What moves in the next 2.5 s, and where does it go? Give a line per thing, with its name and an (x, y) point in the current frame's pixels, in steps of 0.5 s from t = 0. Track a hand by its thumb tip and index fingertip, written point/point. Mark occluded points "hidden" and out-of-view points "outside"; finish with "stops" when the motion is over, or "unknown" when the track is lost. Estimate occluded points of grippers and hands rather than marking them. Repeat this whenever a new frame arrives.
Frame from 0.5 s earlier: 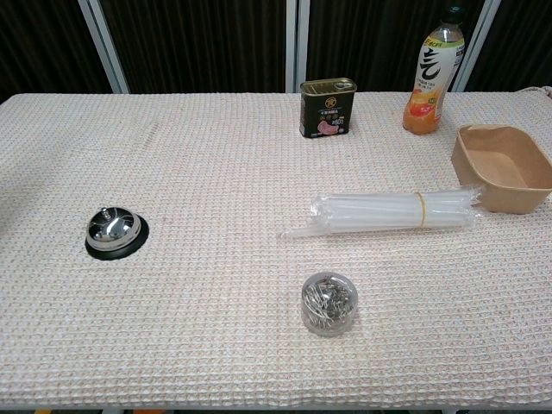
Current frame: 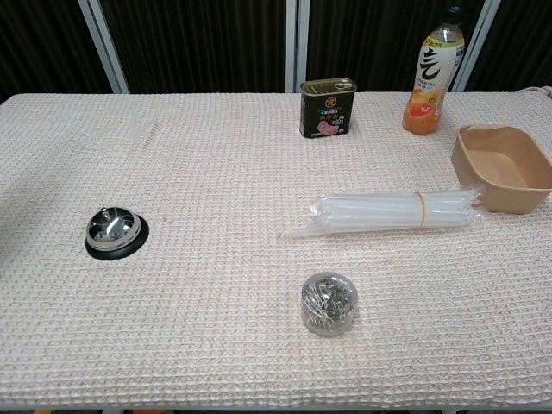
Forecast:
left robot hand: outside (47, 248)/(101, 175) (107, 283)/(152, 210) (103, 285)/(142, 218) (106, 276)/(147, 208) (94, 230)/(134, 165)

